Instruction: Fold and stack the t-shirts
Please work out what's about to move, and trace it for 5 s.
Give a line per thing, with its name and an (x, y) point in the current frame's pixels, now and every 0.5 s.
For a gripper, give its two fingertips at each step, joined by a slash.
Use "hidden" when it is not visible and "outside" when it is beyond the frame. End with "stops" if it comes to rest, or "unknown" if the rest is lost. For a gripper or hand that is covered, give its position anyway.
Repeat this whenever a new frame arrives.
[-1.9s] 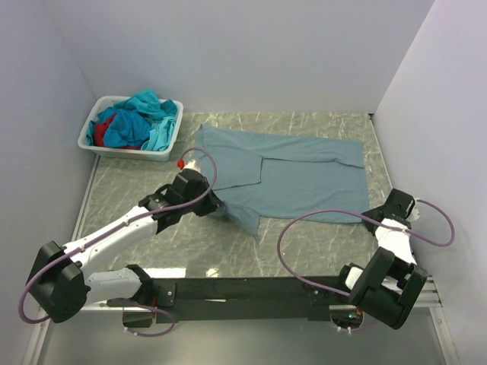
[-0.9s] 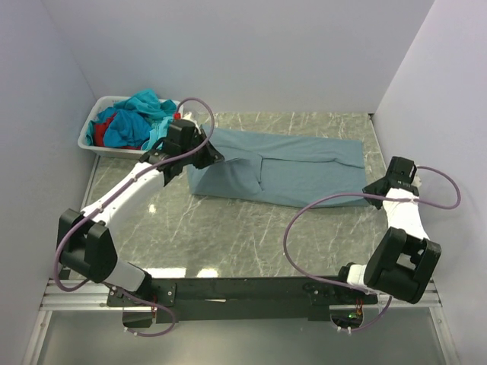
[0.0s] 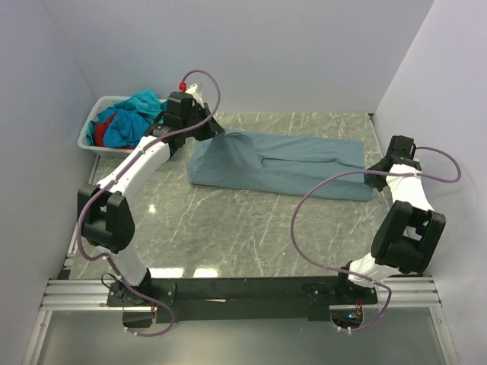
grey-blue t-shirt: (278, 164) (278, 163) (278, 162) (277, 162) (277, 163) (276, 167) (273, 175) (270, 183) stops
robot's left gripper: (224, 131)/(224, 131) (225, 125)/(225, 125) (227, 122)/(227, 122) (223, 127)/(224, 127) (211, 131)/(226, 126) (223, 147)/(239, 140) (218, 178)/(234, 170) (204, 198)/(222, 188) (204, 189)/(222, 179) (203, 193)/(221, 183) (202, 193)/(220, 182)
robot's right gripper: (366, 182)/(366, 182) (364, 175)/(364, 175) (362, 175)/(362, 175) (357, 174)/(357, 174) (355, 161)/(367, 176) (329, 159)/(346, 172) (318, 179)/(335, 191) (311, 204)/(331, 214) (248, 162)/(265, 159) (238, 172)/(248, 167) (238, 169)/(241, 168)

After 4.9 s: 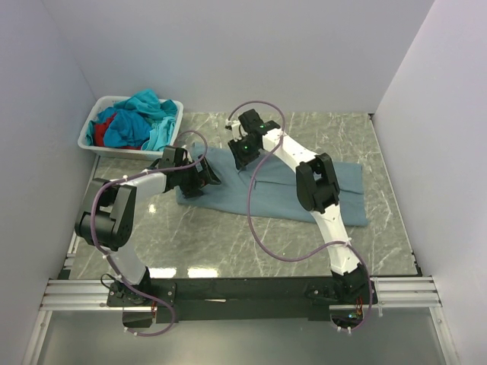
grey-blue t-shirt: (269, 186) (269, 186) (269, 186) (269, 186) (269, 186) (278, 178) (286, 179) (266, 192) (258, 195) stops
robot's left gripper: (202, 193)/(220, 182) (202, 193)/(219, 182) (202, 193)/(219, 182) (202, 193)/(219, 182) (202, 193)/(219, 182) (207, 175)/(223, 164) (224, 140)/(237, 129) (232, 130)/(241, 117) (230, 125)/(242, 114) (225, 72)/(241, 65) (224, 200)/(245, 195)
robot's right gripper: (237, 169)/(242, 166) (240, 169)/(240, 169) (243, 162)/(243, 162) (239, 157)/(251, 153) (247, 171)/(260, 168) (302, 166)/(320, 172) (309, 183)/(326, 193) (252, 232)/(272, 235) (241, 223)/(263, 223) (273, 195)/(296, 201) (289, 224)/(312, 230)

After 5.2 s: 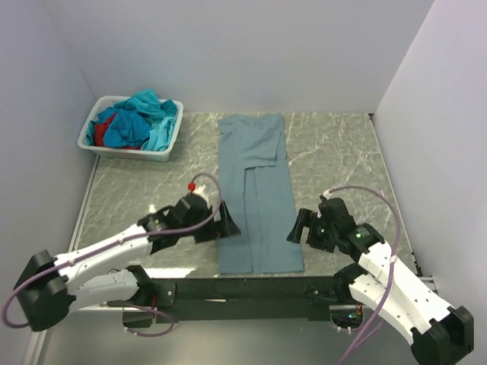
grey-blue t-shirt: (258, 195) (258, 195) (258, 195) (258, 194) (256, 187) (256, 172) (256, 166) stops
robot's left gripper: (218, 236)/(239, 231) (214, 269)/(223, 264) (218, 270)/(222, 268) (223, 267)/(223, 267) (235, 242)/(235, 242) (229, 196)/(229, 196) (226, 172)/(226, 172) (228, 159)/(228, 159) (225, 161)/(225, 161) (223, 163)/(225, 161) (214, 165)/(231, 157)
robot's right gripper: (288, 238)/(310, 244) (286, 257)/(306, 264) (286, 260)/(301, 266) (294, 265)/(294, 265) (287, 238)/(287, 238) (283, 200)/(283, 200) (282, 175)/(282, 175) (281, 165)/(281, 165) (281, 162)/(281, 162) (278, 162)/(283, 165) (274, 157)/(292, 167)

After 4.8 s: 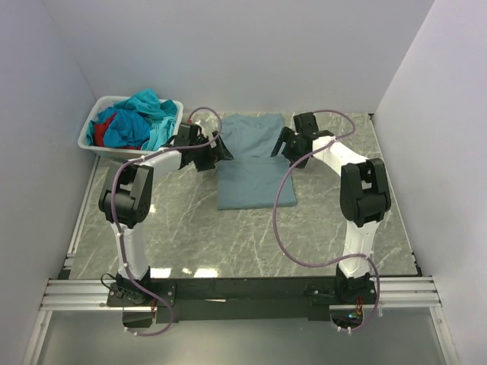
grey-blue t-shirt: (256, 162) (256, 162) (255, 163) (251, 170) (247, 184) (247, 185) (247, 185) (247, 185) (250, 194) (252, 190) (253, 176)
robot's left gripper: (215, 167)/(233, 158) (218, 175)/(235, 167) (228, 198)/(245, 190) (224, 210)/(241, 202) (215, 225)/(233, 216) (204, 226)/(223, 218) (209, 233)/(215, 230) (212, 231)/(212, 231) (212, 238)/(212, 238) (213, 223)/(213, 223) (215, 193)/(215, 193)
robot's right gripper: (273, 155)/(289, 165) (277, 172)/(295, 181) (268, 190)/(284, 199) (267, 200)/(283, 209) (265, 217)/(281, 226) (275, 216)/(294, 224) (280, 228)/(292, 233) (285, 231)/(285, 231) (289, 243)/(289, 243) (295, 227)/(295, 227) (300, 194)/(300, 194)

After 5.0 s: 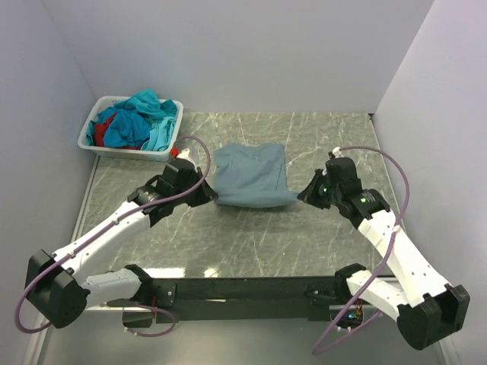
grey-blue t-shirt: (253, 176) (253, 173) (253, 170) (251, 167) (250, 164) stops
robot's left gripper: (216, 195)/(216, 195) (213, 172)/(213, 172) (213, 153)/(213, 153) (215, 146)/(215, 146) (216, 141)/(216, 141) (213, 145)/(222, 139) (212, 140)/(229, 129) (222, 137)/(237, 127) (221, 140)/(236, 130) (210, 117)/(228, 108) (195, 175)/(214, 164)
robot's right gripper: (300, 196)/(300, 196) (297, 170)/(297, 170) (294, 152)/(294, 152) (290, 145)/(290, 145) (287, 141)/(287, 141) (281, 136)/(290, 143) (279, 136)/(293, 146) (266, 135)/(279, 144) (268, 137)/(282, 146) (280, 145)/(298, 151) (272, 170)/(286, 173)

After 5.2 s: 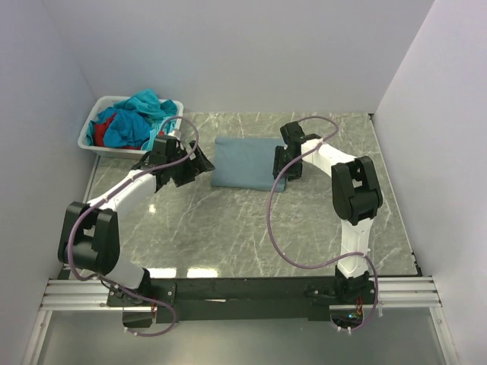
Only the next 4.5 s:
grey-blue t-shirt: (250, 163) (256, 166) (285, 176) (320, 186) (344, 190) (356, 192) stops
robot's left gripper: (195, 178)/(214, 167) (193, 181)/(212, 170) (190, 185)/(209, 174) (188, 183)/(207, 172) (186, 184)/(206, 172) (185, 185)/(204, 173) (186, 185)/(205, 173) (186, 183)/(204, 171) (181, 178)/(200, 165) (167, 180)/(186, 165)
robot's right gripper: (275, 177)/(288, 179) (283, 180)/(284, 180) (320, 192)/(320, 192) (358, 197)/(358, 197) (385, 200)/(385, 200) (400, 200)/(400, 200) (397, 200)/(398, 201) (385, 186)/(402, 194) (340, 170)/(362, 181) (331, 159)/(351, 167)

